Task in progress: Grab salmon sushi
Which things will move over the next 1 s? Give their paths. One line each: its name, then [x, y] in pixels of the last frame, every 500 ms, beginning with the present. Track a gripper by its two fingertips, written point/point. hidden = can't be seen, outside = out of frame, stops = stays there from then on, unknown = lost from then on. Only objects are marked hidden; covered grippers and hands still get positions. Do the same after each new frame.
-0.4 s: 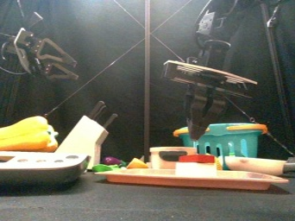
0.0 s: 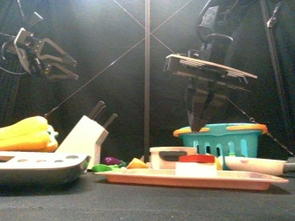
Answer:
right gripper: [193, 132]/[197, 132] [176, 148]/[212, 156] [181, 172]/[218, 175]

